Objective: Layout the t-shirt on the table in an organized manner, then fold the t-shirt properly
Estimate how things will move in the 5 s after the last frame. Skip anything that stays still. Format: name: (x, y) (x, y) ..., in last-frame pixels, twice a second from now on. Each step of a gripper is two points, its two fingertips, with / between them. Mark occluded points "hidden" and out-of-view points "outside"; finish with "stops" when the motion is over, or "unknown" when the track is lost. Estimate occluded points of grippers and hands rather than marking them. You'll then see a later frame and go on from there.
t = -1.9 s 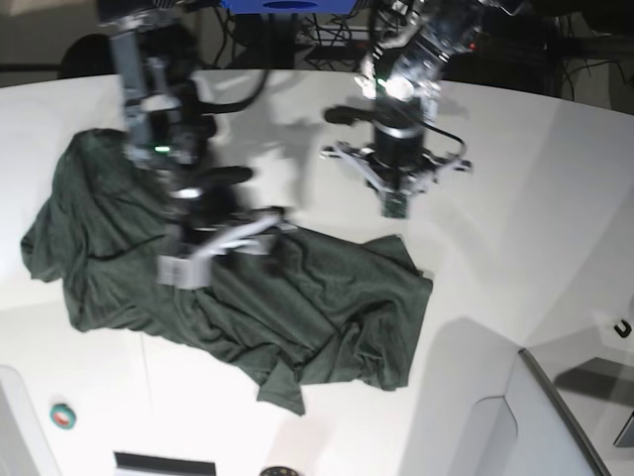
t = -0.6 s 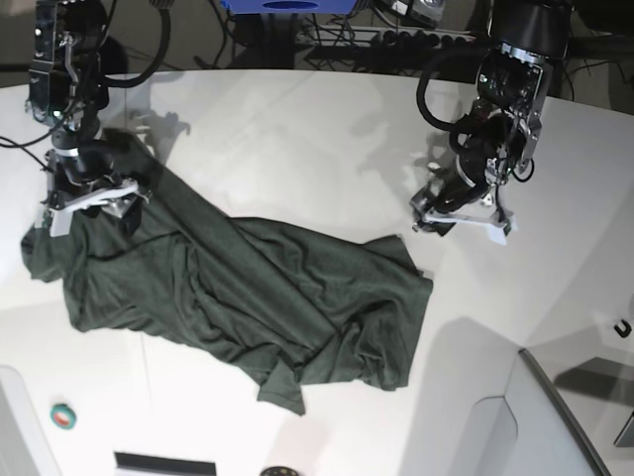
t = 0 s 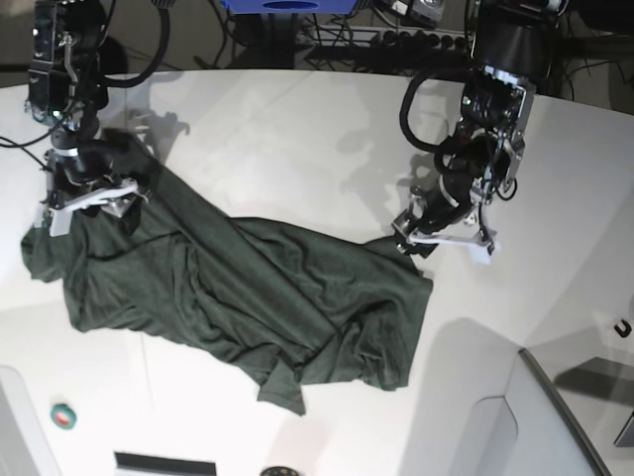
dark green t-shirt: (224, 278) (224, 278) (224, 278) (230, 273) (240, 267) (250, 260) (255, 257) (257, 255) (262, 252) (268, 248) (278, 252)
robot's left gripper: (427, 221)/(404, 244) (418, 233)/(400, 251) (408, 242)/(397, 254) (396, 242)/(395, 243) (446, 246)/(445, 247) (496, 211)/(495, 211) (502, 217)/(501, 218) (508, 192)/(507, 193) (501, 186)/(500, 187) (504, 192)/(503, 192) (506, 193)/(506, 193)
robot's right gripper: (134, 236)/(102, 221) (129, 237)/(97, 222) (129, 237)/(97, 222) (128, 237)/(97, 222) (96, 207)/(66, 192) (105, 183)/(78, 166) (89, 215)/(89, 215) (96, 192)/(72, 176) (101, 172)/(100, 172) (80, 276)/(78, 275) (124, 331)/(99, 323)

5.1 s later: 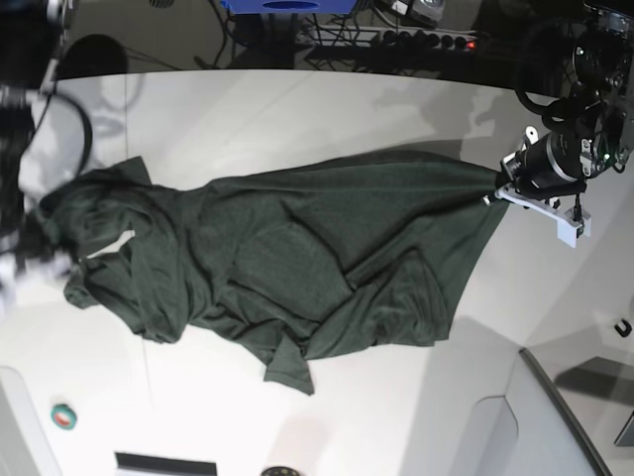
dark green t-shirt: (280, 254) (280, 254) (270, 236) (299, 239) (308, 239) (309, 237) (311, 235) (275, 215) (254, 190) (252, 185) (252, 185)
robot's left gripper: (503, 190)/(503, 190) (503, 189)/(502, 189) (502, 179)/(501, 180) (485, 177)/(484, 178) (492, 156)/(491, 156) (493, 149)/(492, 149) (493, 141)/(492, 142) (494, 144)/(493, 144) (492, 142)/(491, 143) (492, 141)/(491, 141) (492, 136)/(491, 136)
robot's right gripper: (79, 282)/(54, 270) (61, 223)/(52, 217) (14, 152)/(12, 151) (280, 246)/(274, 250) (152, 238)/(118, 235) (224, 293)/(179, 290) (197, 289)/(160, 279) (106, 228)/(103, 227) (83, 168)/(57, 151) (137, 211)/(102, 207) (110, 208)/(83, 203)

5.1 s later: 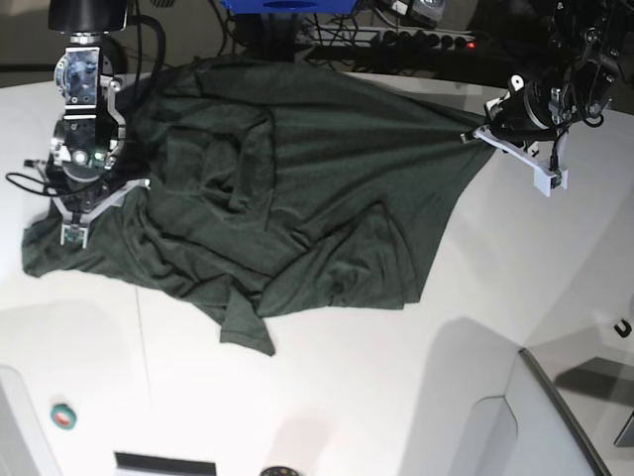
robot's left gripper: (491, 136)/(490, 136) (491, 136)/(490, 136) (492, 136)/(491, 137) (491, 136)/(490, 137) (491, 136)/(491, 137) (492, 136)/(491, 136) (490, 136)/(489, 136) (486, 121)/(485, 121) (484, 130)/(483, 130) (490, 107)/(471, 117) (511, 115)/(479, 135)
robot's right gripper: (108, 206)/(81, 201) (101, 205)/(100, 205) (10, 157)/(9, 157) (20, 167)/outside (35, 151)/(24, 124) (33, 169)/(26, 148) (20, 147)/(19, 145) (11, 156)/(10, 154) (28, 161)/(27, 159) stops

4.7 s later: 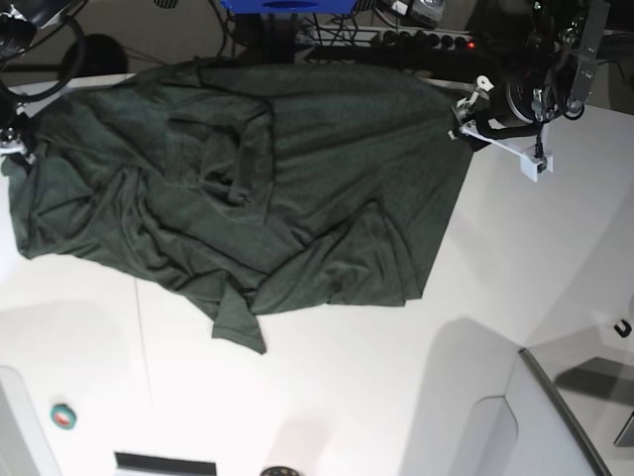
dark green t-shirt: (241, 180) (241, 180) (241, 180) (241, 180) (242, 183) (250, 194) (257, 206) (268, 299) (275, 399) (264, 312) (260, 287)
robot's left gripper: (490, 116)/(460, 131) (513, 110)/(478, 129) (493, 105)/(460, 126) (478, 114)/(451, 133) (436, 130)/(435, 131) (444, 131)/(443, 132) (499, 191)/(498, 192) (452, 333)/(451, 334) (517, 463)/(516, 465) (487, 279)/(486, 280) (487, 225)/(486, 226)
robot's right gripper: (27, 162)/(25, 160) (27, 160)/(26, 158) (26, 160)/(24, 158) (22, 161)/(21, 159) (22, 163)/(21, 161) (21, 164)/(19, 162) outside (26, 353)/(25, 351) outside (45, 279)/(43, 278) (62, 253)/(60, 251)

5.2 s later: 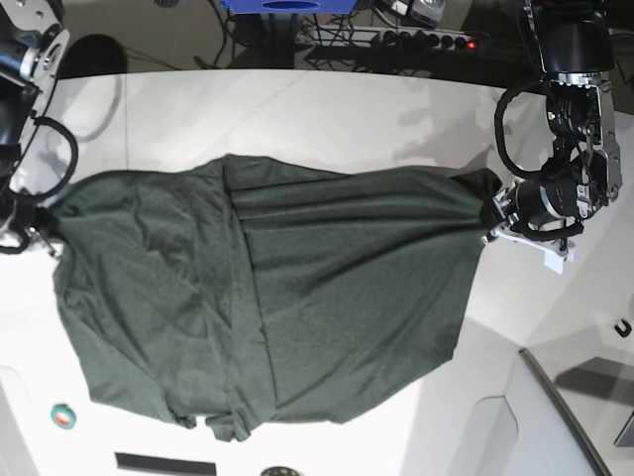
dark green t-shirt: (259, 284) (261, 281) (263, 279) (263, 279) (263, 279) (277, 287) (276, 290) (278, 287) (283, 282) stops
robot's left gripper: (487, 222)/(486, 223) (486, 193)/(484, 194) (484, 194)/(483, 195) (485, 196)/(483, 197) (484, 196)/(483, 197) (487, 196)/(485, 197) (489, 194)/(488, 195) (501, 198)/(500, 199) (514, 199)/(513, 199) (520, 200)/(519, 201) (521, 200)/(520, 200)
robot's right gripper: (52, 237)/(50, 236) (48, 236)/(30, 221) (158, 258)/(133, 254) (153, 240)/(130, 235) (142, 244)/(142, 244) (137, 309)/(137, 309) (67, 275)/(49, 259) (42, 258)/(24, 244) (80, 265)/(79, 264) (66, 250)/(64, 250) (51, 256)/(50, 256)

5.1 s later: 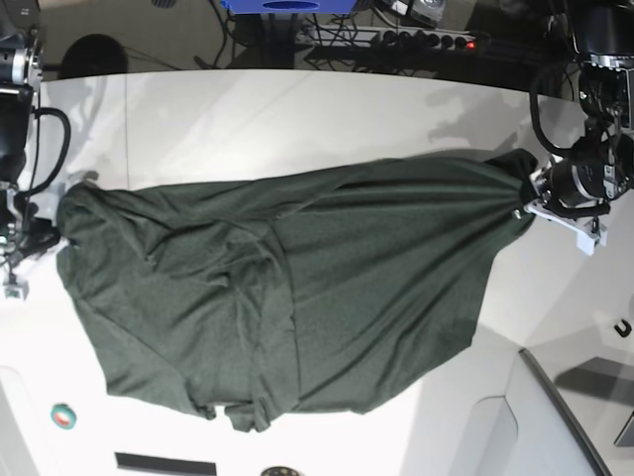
robot's right gripper: (48, 254)/(47, 254) (70, 242)/(69, 242) (69, 226)/(67, 226) (60, 236)/(57, 236) (94, 183)/(68, 175) (88, 187)/(70, 181) (78, 186)/(78, 186) (79, 213)/(78, 213) (65, 229)/(54, 223) (75, 220)/(59, 193) (78, 228)/(69, 205)

